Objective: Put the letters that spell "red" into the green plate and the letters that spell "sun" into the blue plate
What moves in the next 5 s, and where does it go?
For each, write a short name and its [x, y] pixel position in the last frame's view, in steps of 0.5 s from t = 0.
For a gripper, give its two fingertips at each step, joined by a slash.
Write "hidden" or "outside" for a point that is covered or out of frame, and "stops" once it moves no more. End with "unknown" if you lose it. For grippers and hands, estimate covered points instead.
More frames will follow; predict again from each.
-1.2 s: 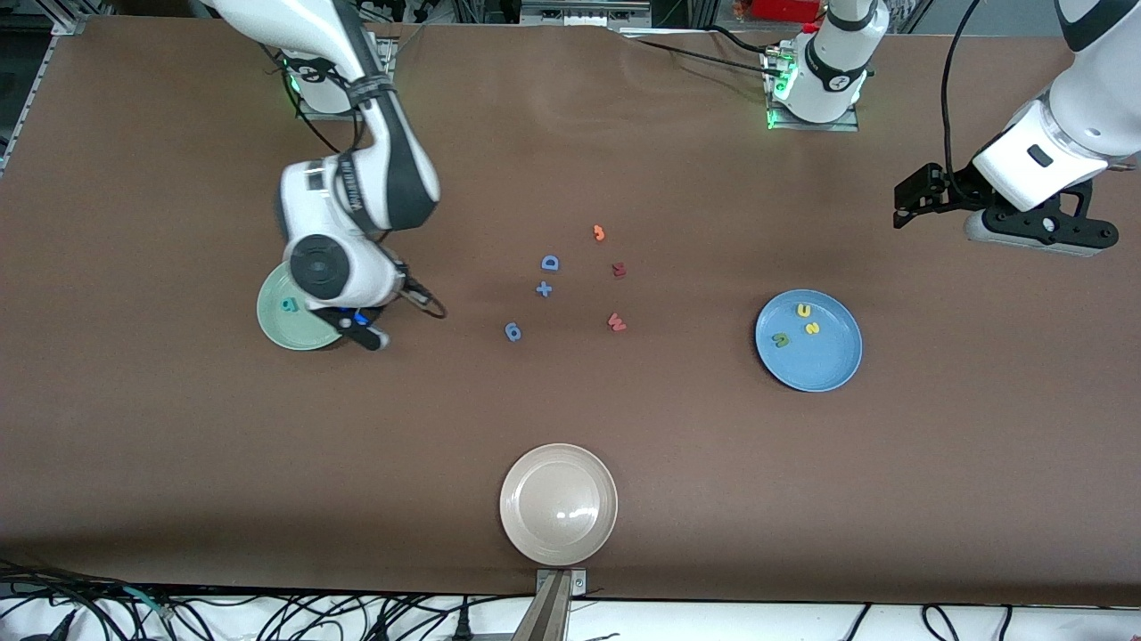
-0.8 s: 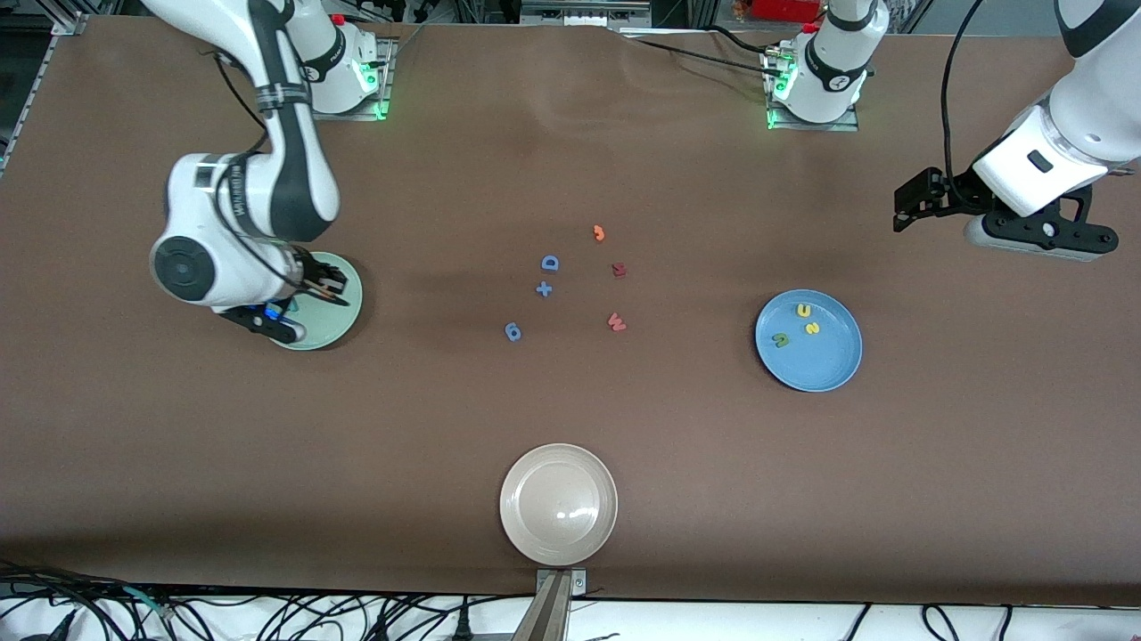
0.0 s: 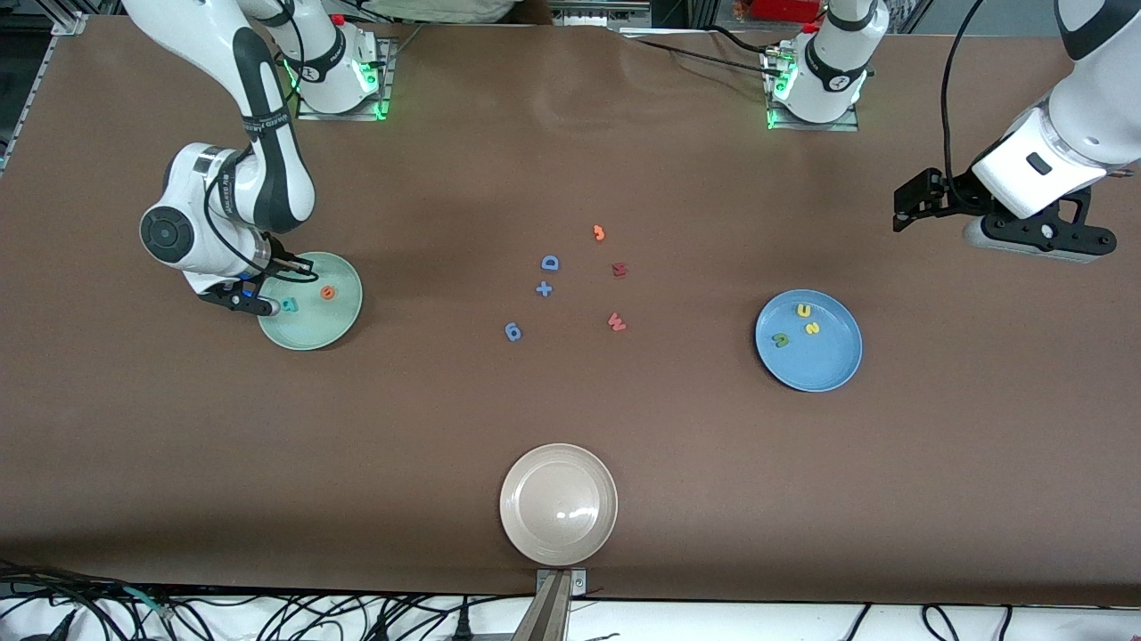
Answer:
robot's right gripper: [296, 264]/[301, 266] [292, 268]/[299, 270] [277, 265]/[316, 276] [261, 266]/[306, 277] [205, 250]/[257, 262] [181, 249]/[235, 262] [176, 252]/[230, 265] [169, 252]/[224, 264] [166, 258]/[224, 269] [139, 265]/[201, 272] [136, 275]/[197, 282]

